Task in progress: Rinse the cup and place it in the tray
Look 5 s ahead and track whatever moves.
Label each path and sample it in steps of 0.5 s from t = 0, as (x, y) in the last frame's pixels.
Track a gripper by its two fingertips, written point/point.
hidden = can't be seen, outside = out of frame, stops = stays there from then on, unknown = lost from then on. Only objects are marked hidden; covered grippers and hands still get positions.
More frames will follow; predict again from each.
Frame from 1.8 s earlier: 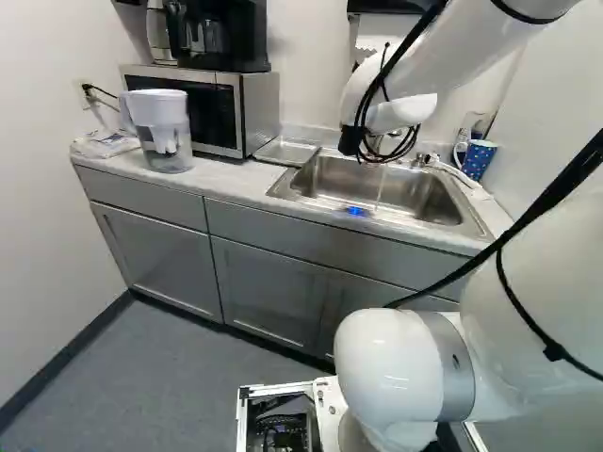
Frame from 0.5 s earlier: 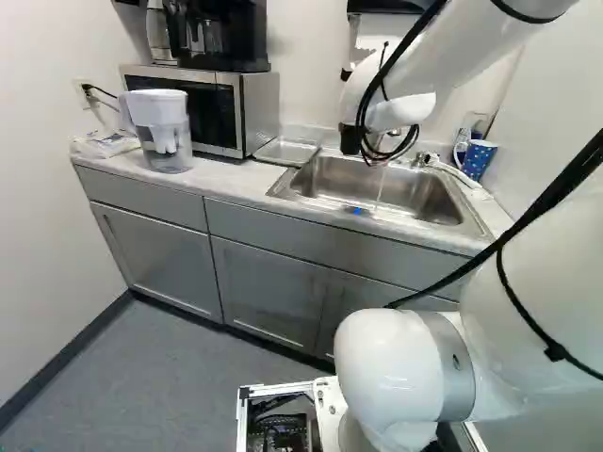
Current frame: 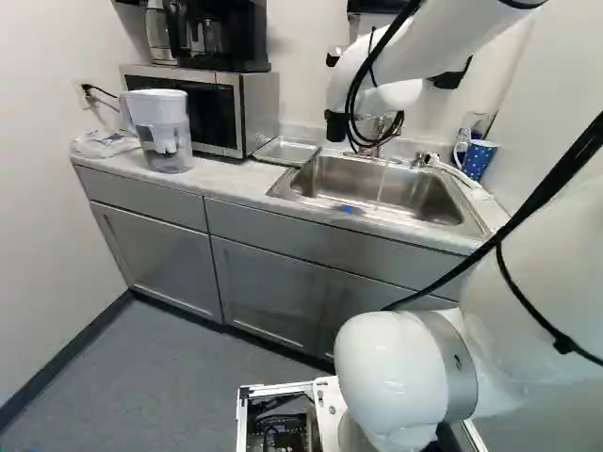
dark plastic cup: (336, 123) (324, 117) (311, 110) (307, 110) (306, 114) (303, 123) (299, 133) (299, 138) (299, 135) (294, 132) (292, 136)
black two-finger gripper: (327, 120)/(347, 122) (314, 111)/(334, 114) (301, 103)/(321, 105) (297, 103)/(318, 105) (296, 106)/(317, 109) (292, 116)/(313, 119) (289, 126)/(310, 129) (288, 132)/(309, 135) (288, 129)/(309, 132) (284, 125)/(305, 128) (282, 130)/(303, 132)

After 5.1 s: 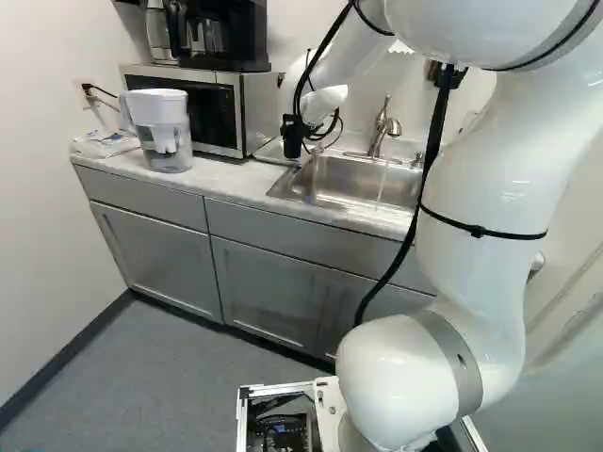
black two-finger gripper: (282, 131)/(302, 134) (278, 132)/(309, 135) (274, 133)/(315, 136) (274, 124)/(318, 128) (274, 114)/(321, 117) (278, 104)/(327, 108) (290, 103)/(339, 106) (305, 104)/(354, 108) (319, 105)/(369, 108) (334, 103)/(384, 107) (338, 101)/(389, 105)

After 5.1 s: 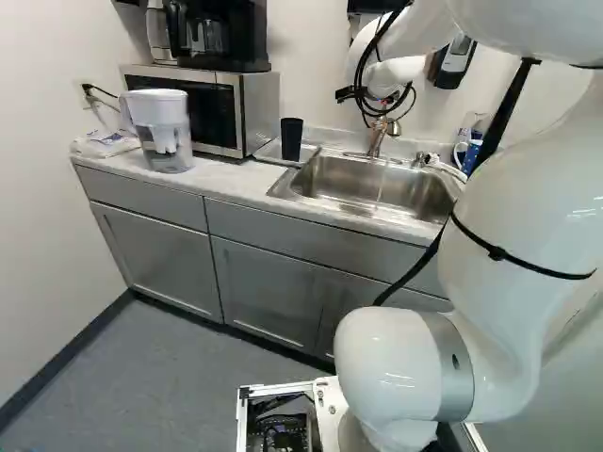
black two-finger gripper: (338, 101)/(389, 105) (340, 96)/(388, 101) (342, 91)/(390, 96) (347, 89)/(393, 96) stops

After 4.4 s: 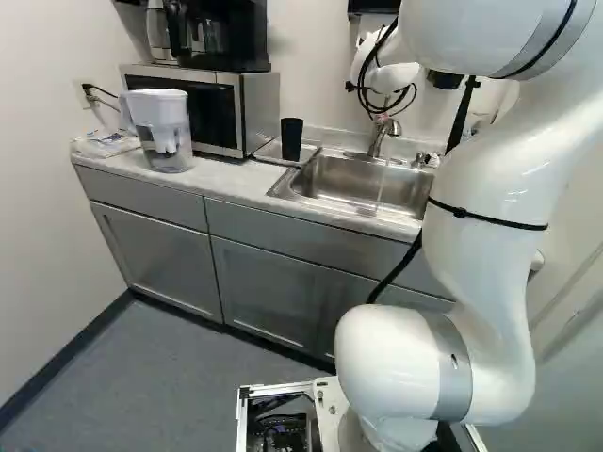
black two-finger gripper: (349, 90)/(394, 97) (347, 92)/(393, 98) (346, 94)/(392, 99) (346, 96)/(393, 102) (345, 99)/(394, 105) (345, 101)/(394, 106) (345, 92)/(395, 98) (339, 88)/(390, 95) (330, 96)/(383, 102) (323, 112)/(379, 116) (321, 129)/(380, 133)

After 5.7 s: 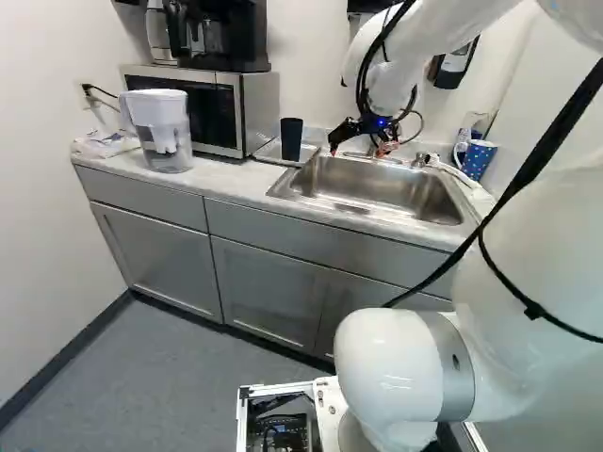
dark plastic cup: (291, 139) (291, 139) (291, 139) (291, 139) (293, 139) (296, 137) (301, 134) (298, 131) (288, 128) (278, 125) (276, 124)
metal faucet handle: hidden hidden hidden hidden hidden hidden hidden hidden (361, 106) (347, 103) (342, 101)
black two-finger gripper: (333, 154)/(394, 156) (344, 157)/(406, 159) stops

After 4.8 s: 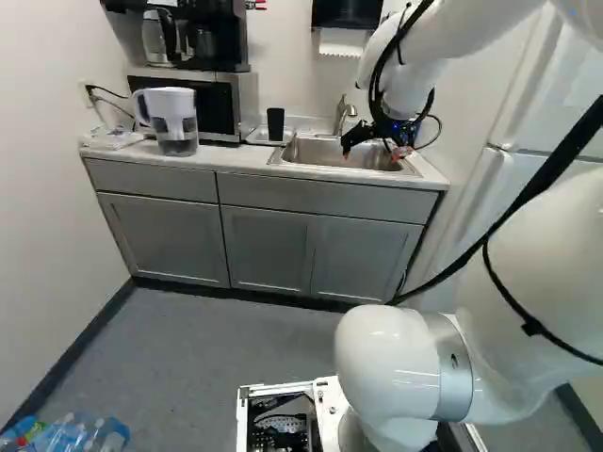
black two-finger gripper: (346, 157)/(408, 160) (346, 157)/(408, 160) (345, 158)/(407, 161) (344, 160)/(406, 163) (341, 165)/(402, 168) (335, 171)/(396, 174) (327, 177)/(387, 182) (318, 186)/(379, 192) (312, 195)/(373, 201) (308, 203)/(369, 209) (306, 206)/(367, 213)

